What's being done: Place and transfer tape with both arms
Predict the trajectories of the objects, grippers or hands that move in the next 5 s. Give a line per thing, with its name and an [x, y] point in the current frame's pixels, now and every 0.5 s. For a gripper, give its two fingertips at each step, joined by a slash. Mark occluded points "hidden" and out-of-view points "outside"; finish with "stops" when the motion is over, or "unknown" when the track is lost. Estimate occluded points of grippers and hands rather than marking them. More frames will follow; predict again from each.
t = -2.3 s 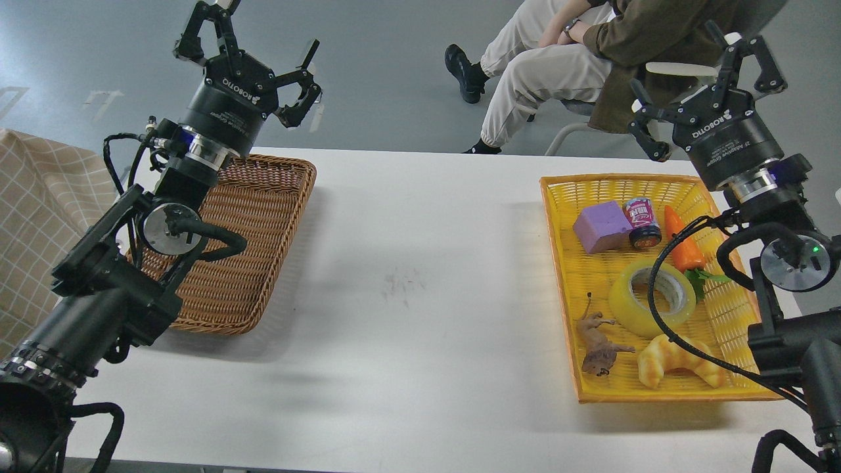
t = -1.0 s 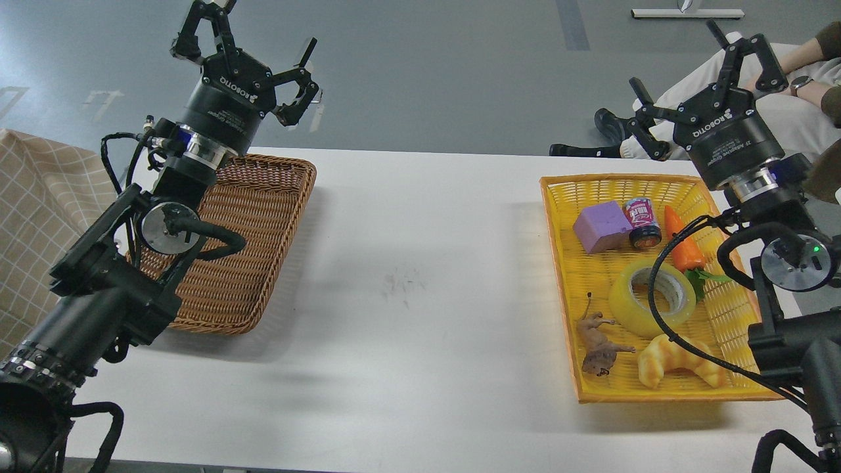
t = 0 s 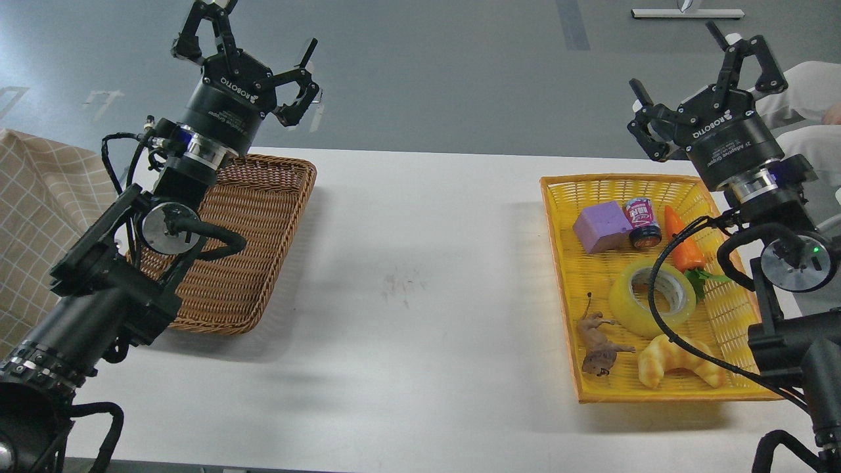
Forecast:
robot's right gripper: [713, 23]/[640, 75] [712, 23]/[640, 76] [712, 23]/[640, 76] [709, 30]/[642, 86] [664, 80]/[639, 142] [693, 91]/[709, 136] [697, 147]/[734, 179] [685, 201]/[732, 220] [687, 248]/[738, 260] [673, 273]/[717, 281] [669, 287]/[705, 293]

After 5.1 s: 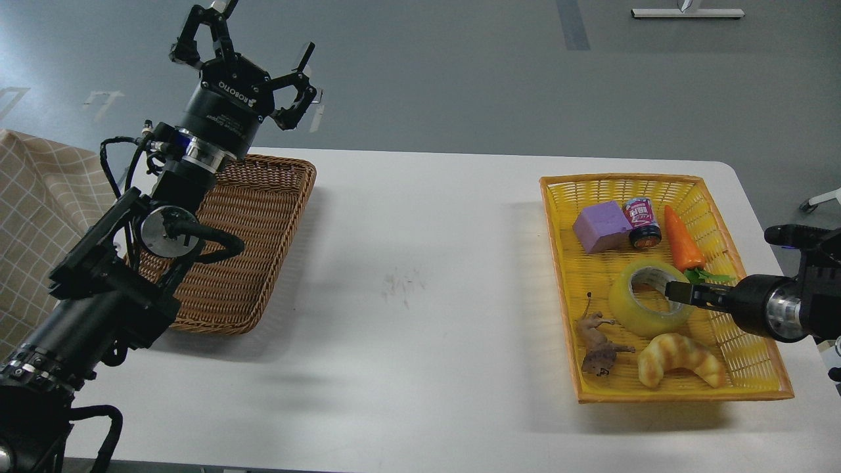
yellow tape roll: [652, 298] [661, 302] [651, 273] [642, 201] [567, 207] [487, 220] [430, 242] [422, 266] [423, 272] [424, 279] [424, 280]
brown toy animal: [601, 343] [617, 351] [627, 358] stops
toy croissant: [679, 359] [697, 362] [708, 360] stops
robot's right gripper: [667, 289]/[702, 295] [688, 302]/[689, 302] [678, 274]/[678, 274] [669, 199]/[669, 199] [550, 185]/[550, 185] [480, 207]/[480, 207] [451, 238]/[451, 238] [444, 258]/[444, 258] [439, 262]/[447, 259] [432, 267]/[456, 259] [421, 243]/[468, 229]

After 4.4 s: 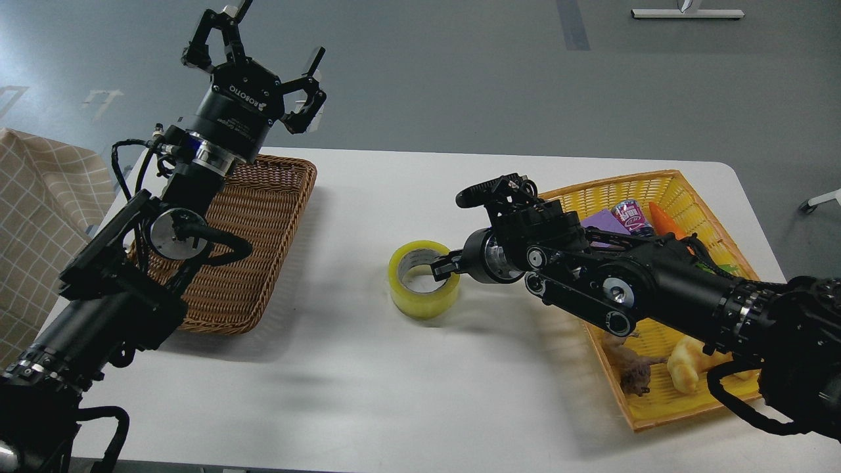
robot's left gripper: outside/[314, 46] outside/[315, 46] outside/[310, 46] outside/[309, 44] outside/[309, 44] outside/[311, 49] outside/[310, 48] outside/[309, 49] outside/[309, 47] [278, 8]/[331, 63] [301, 26]/[328, 82]
robot's right gripper: [435, 266]/[453, 260] [420, 251]/[466, 237] [477, 101]/[528, 107] outside/[635, 15] outside/[686, 24] outside/[700, 5] outside/[688, 23] outside/[678, 30] outside/[664, 36] outside/[660, 50] [737, 20]/[660, 71]

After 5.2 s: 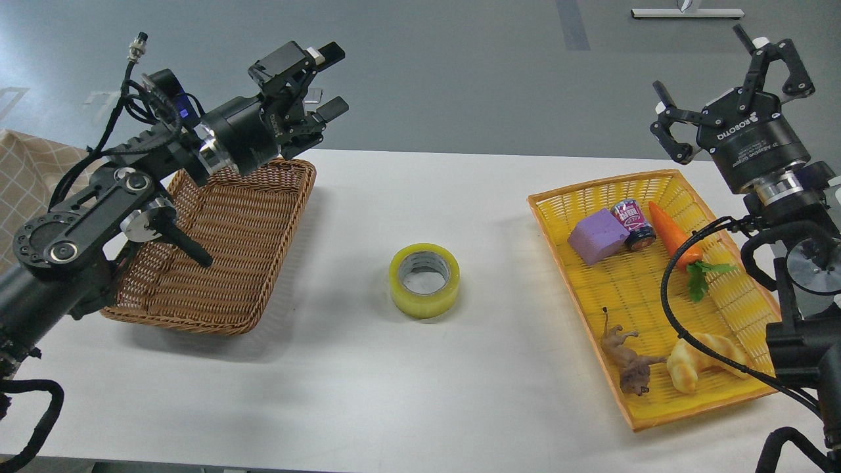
yellow tape roll: [424, 280] [424, 280] [424, 280] [424, 280] [424, 280] [424, 280] [424, 280] [424, 280] [424, 280] [425, 239] [394, 176]
robot's left gripper: [335, 47]/[342, 98] [376, 115]/[345, 133] [396, 196]/[357, 177] [407, 216]/[367, 189] [428, 226]/[387, 201] [431, 252]/[391, 227] [431, 254]/[397, 234] [424, 262]/[394, 245] [407, 257]/[407, 257] [412, 242]/[412, 242] [384, 155]/[384, 155]
robot's right gripper: [739, 26]/[664, 77] [742, 76]/[672, 121] [744, 86]/[675, 129] stops

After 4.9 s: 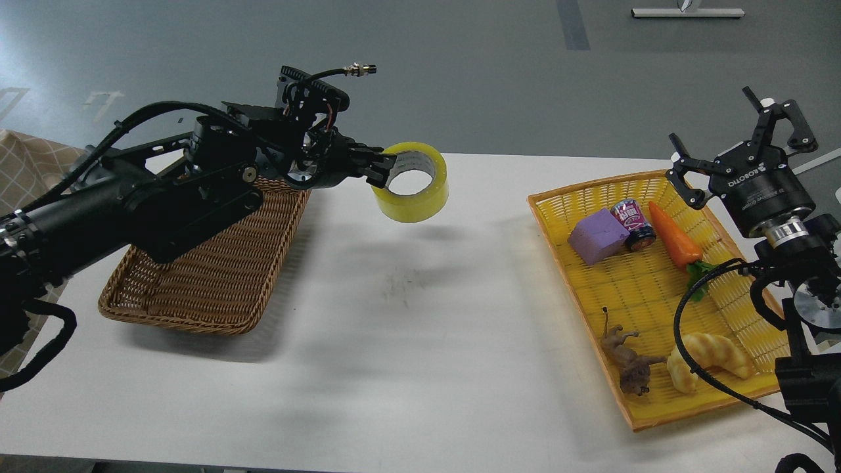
yellow tape roll: [410, 181] [321, 154] [248, 180] [220, 233] [215, 242] [212, 248] stops
robot's left gripper: [394, 163]/[394, 163] [299, 128]/[299, 128] [223, 157]/[223, 157] [195, 213]/[195, 213] [184, 229]/[184, 229] [209, 229]/[164, 223] [254, 105]/[218, 127] outside/[351, 37] outside outside outside/[303, 9]
robot's right gripper: [748, 89]/[679, 131] [748, 83]/[678, 125] [746, 81]/[676, 123] [746, 81]/[676, 123] [747, 81]/[676, 124] [747, 81]/[677, 124] [747, 80]/[677, 122] [759, 23]/[683, 72] [751, 2]/[676, 52] [706, 8]/[640, 61] [660, 12]/[601, 68]

